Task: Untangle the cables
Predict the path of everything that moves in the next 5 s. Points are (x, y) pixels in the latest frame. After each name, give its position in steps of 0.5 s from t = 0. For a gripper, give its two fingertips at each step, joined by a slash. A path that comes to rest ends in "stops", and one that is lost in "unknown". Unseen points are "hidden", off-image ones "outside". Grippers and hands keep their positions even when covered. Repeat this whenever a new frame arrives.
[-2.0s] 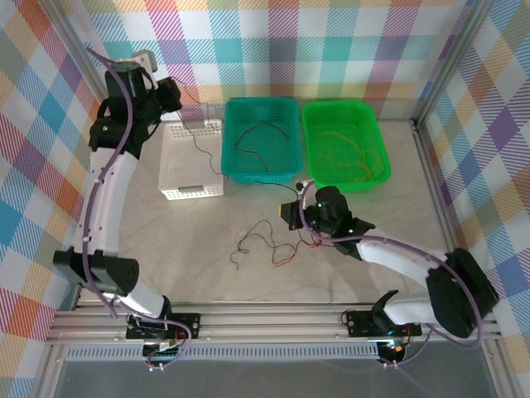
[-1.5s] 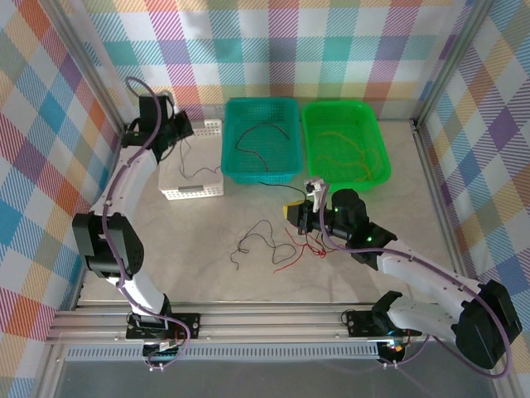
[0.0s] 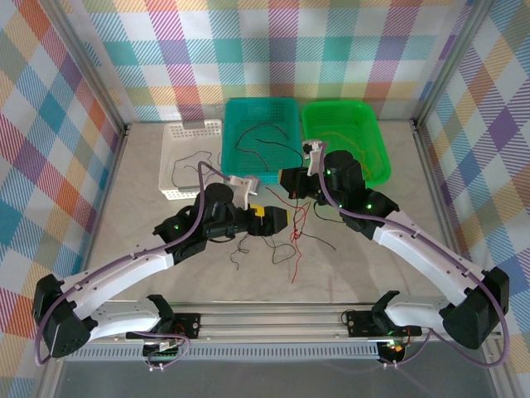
black cable: (297, 193) (297, 194) (300, 191) (325, 201) (340, 214) (343, 227) (350, 255) (362, 242) (370, 215) (374, 180) (336, 171)
red cable: (291, 214) (292, 215) (288, 217) (257, 207) (239, 184) (226, 151) (179, 108) (223, 121) (247, 133) (257, 145) (261, 148)
red cable: (298, 240) (297, 241) (299, 238) (304, 226) (301, 217) (287, 230) (257, 301) (267, 300) (273, 300) (277, 300) (277, 300)
robot's left gripper: (267, 211)/(289, 215) (265, 197)/(287, 197) (283, 195)/(283, 195) (215, 190)/(215, 190) (174, 167)/(174, 167) (169, 111)/(169, 111) (127, 104)/(127, 104) (235, 101)/(235, 101) (253, 112)/(253, 112) (247, 132)/(274, 132) (284, 156)/(301, 164)
robot's right gripper: (279, 173)/(280, 173) (278, 176)/(279, 176) (279, 178)/(280, 178) (353, 184)/(354, 185) (370, 210)/(371, 211) (383, 234)/(384, 235) (394, 237)/(394, 238) (404, 213)/(405, 214) (405, 196)/(406, 197) (384, 153)/(385, 154) (330, 135)/(330, 135)

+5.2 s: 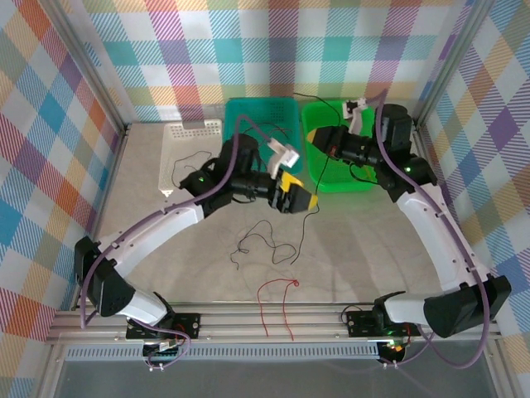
black cable: (316, 170) (301, 173) (257, 153) (199, 129) (196, 152) (194, 168) (194, 169) (193, 165) (194, 162) stops
red cable: (277, 300) (277, 300) (277, 300) (277, 300) (276, 300) (279, 300) (285, 289) (277, 228) (259, 145) (265, 156) (265, 157)
robot's left gripper: (303, 186)/(316, 200) (313, 198)/(315, 199) (236, 136)/(236, 136) (199, 124)/(199, 124) (186, 144)/(186, 144) (194, 171)/(194, 171) (201, 178)/(204, 175) (185, 158)/(206, 145) (202, 188)/(226, 177) (222, 229)/(248, 224) (228, 232)/(252, 228)
robot's right gripper: (308, 136)/(309, 137) (294, 142)/(295, 143) (303, 164)/(316, 169) (288, 260)/(306, 258) (279, 288)/(300, 283) (276, 287)/(289, 285) (281, 280)/(281, 280) (278, 223)/(279, 223) (257, 117)/(257, 117) (264, 151)/(266, 152) (253, 138)/(270, 141)

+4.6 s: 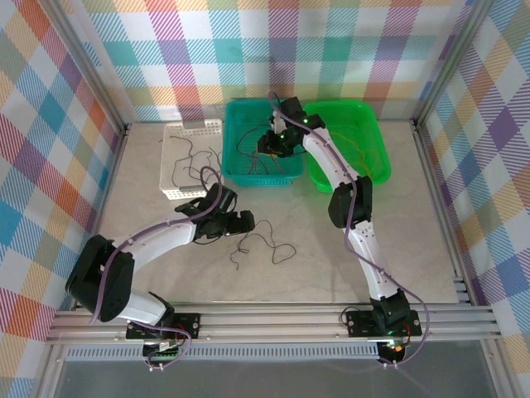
black cable: (263, 245) (263, 245) (263, 245) (263, 245) (262, 241) (259, 224) (205, 152) (154, 101) (185, 135) (189, 155) (192, 163)
robot's left gripper: (223, 228)/(248, 224) (229, 232)/(252, 228) (229, 233)/(241, 231) (251, 224)/(272, 223) (258, 222)/(264, 222) (255, 179)/(255, 179) (173, 81)/(173, 81) (105, 8)/(105, 8) (153, 52)/(153, 52) (172, 89)/(172, 89) (189, 145)/(202, 135)
robot's right gripper: (260, 151)/(267, 153) (253, 127)/(270, 129) (258, 116)/(277, 117) (275, 124)/(295, 121) (291, 143)/(313, 138) (307, 163)/(329, 158) (310, 162)/(332, 159) (305, 161)/(327, 158) (295, 165)/(315, 161) (290, 172)/(311, 166) (289, 180)/(309, 174)

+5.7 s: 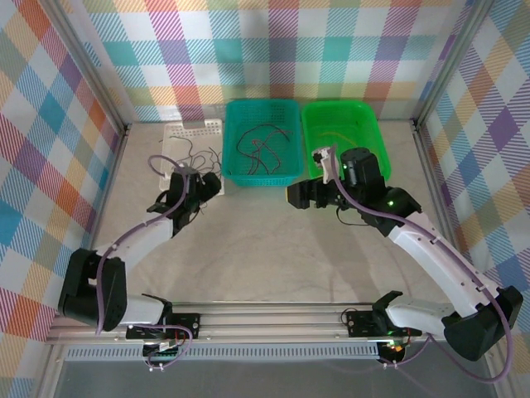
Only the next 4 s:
black cable: (197, 174) (197, 174) (197, 174) (197, 172) (197, 159) (199, 160) (200, 166) stops
robot's left gripper: (194, 192)/(213, 179) (200, 209)/(217, 199) (201, 206)/(205, 204) (207, 196)/(207, 196) (189, 131)/(189, 131) (183, 150)/(206, 136) (155, 169)/(183, 155) (145, 212)/(172, 200) (158, 202)/(186, 195)
robot's right gripper: (287, 190)/(307, 184) (285, 192)/(306, 185) (286, 193)/(307, 186) (290, 193)/(311, 186) (292, 192)/(313, 185) (304, 190)/(332, 182) (368, 186)/(402, 191) (358, 196)/(386, 199) (353, 190)/(381, 192)

